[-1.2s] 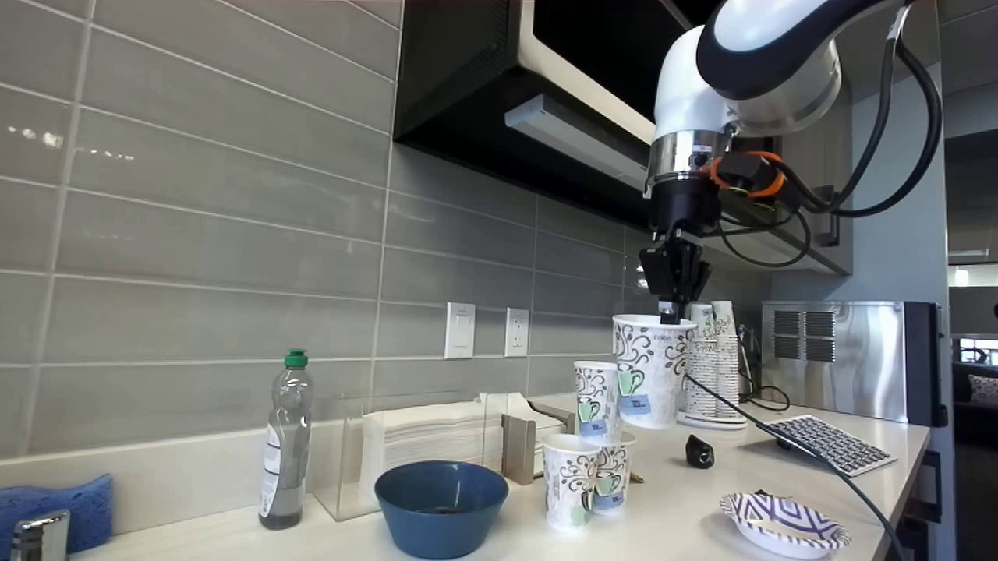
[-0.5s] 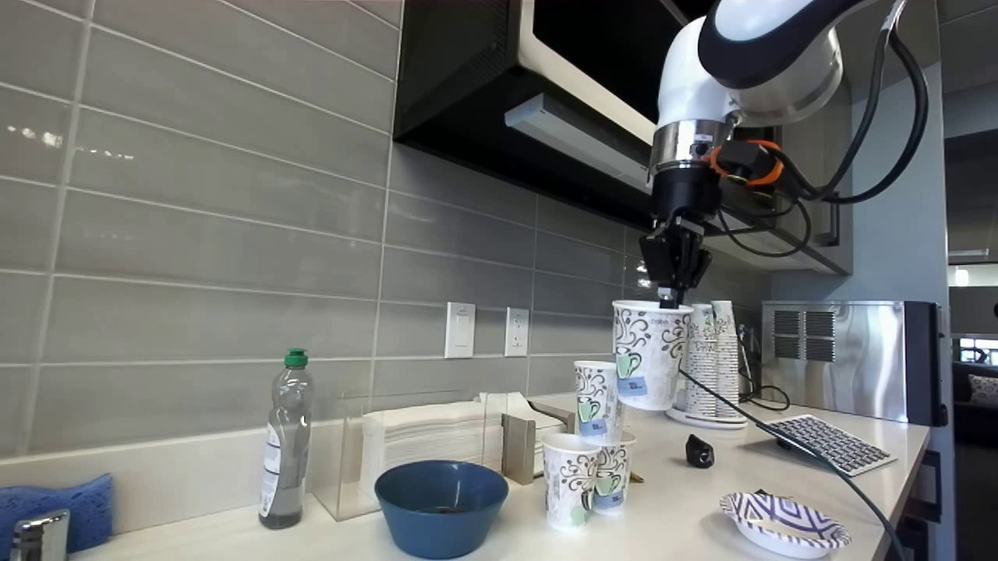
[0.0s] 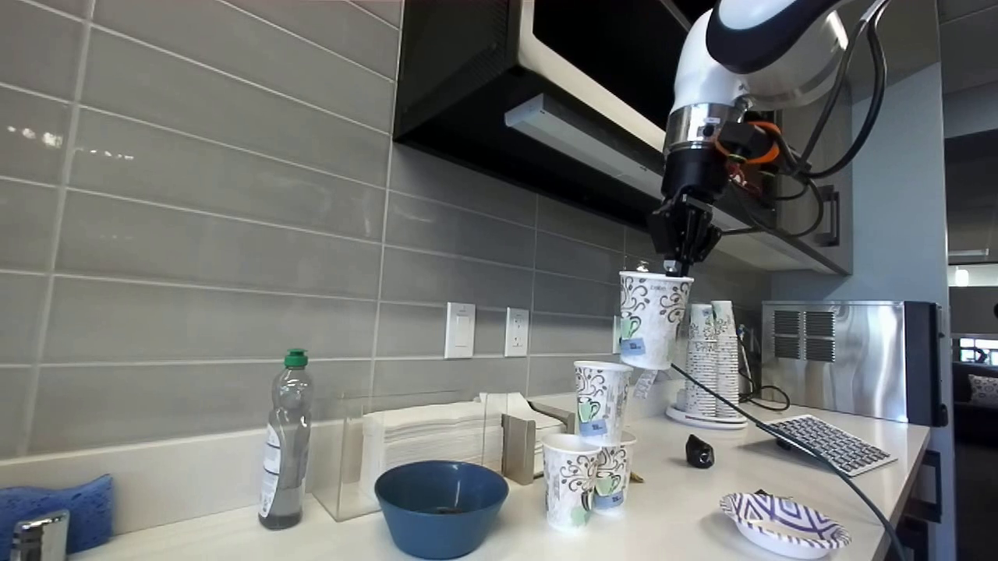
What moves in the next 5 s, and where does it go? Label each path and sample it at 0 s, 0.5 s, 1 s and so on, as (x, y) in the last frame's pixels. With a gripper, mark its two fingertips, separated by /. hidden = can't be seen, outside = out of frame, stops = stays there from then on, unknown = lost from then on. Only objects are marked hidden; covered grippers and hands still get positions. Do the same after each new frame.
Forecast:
patterned paper cup: (652, 319) (645, 312) (636, 311) (629, 312) (623, 314) (617, 319) (612, 324) (610, 331) (605, 377) (603, 394) (603, 394)
gripper: (676, 292)/(675, 291) (673, 281)/(671, 281) (663, 288)/(661, 288) (658, 290)/(656, 290) (653, 292)/(651, 292) (643, 299)/(642, 299) (641, 303)/(639, 302) (639, 310)/(637, 310) (643, 314)/(626, 311) (652, 310)/(612, 301) (656, 308)/(609, 298)

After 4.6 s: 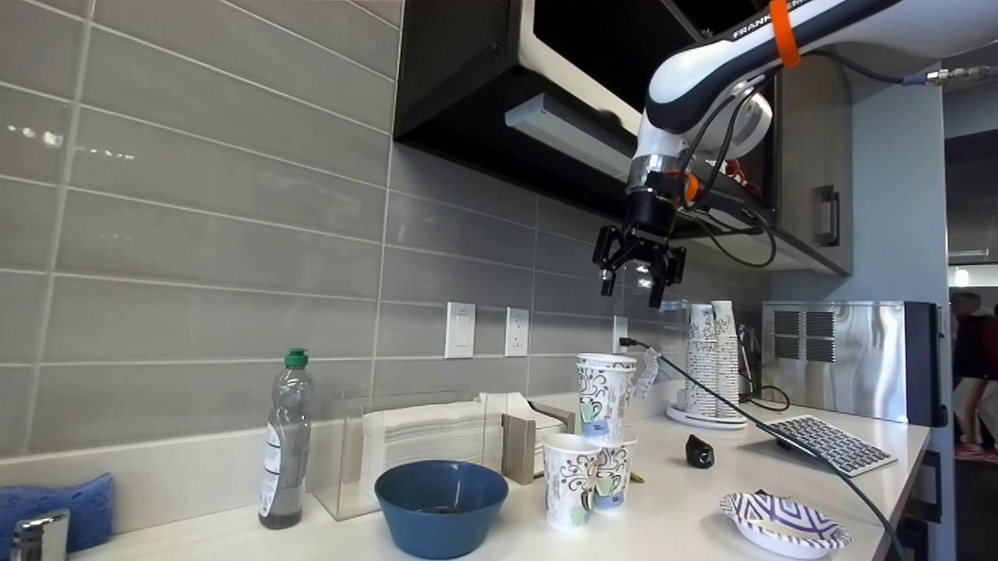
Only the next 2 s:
gripper: (655, 309)/(610, 299) (656, 308)/(609, 298) (651, 312)/(604, 301) (647, 325)/(600, 314) (646, 332)/(600, 322)

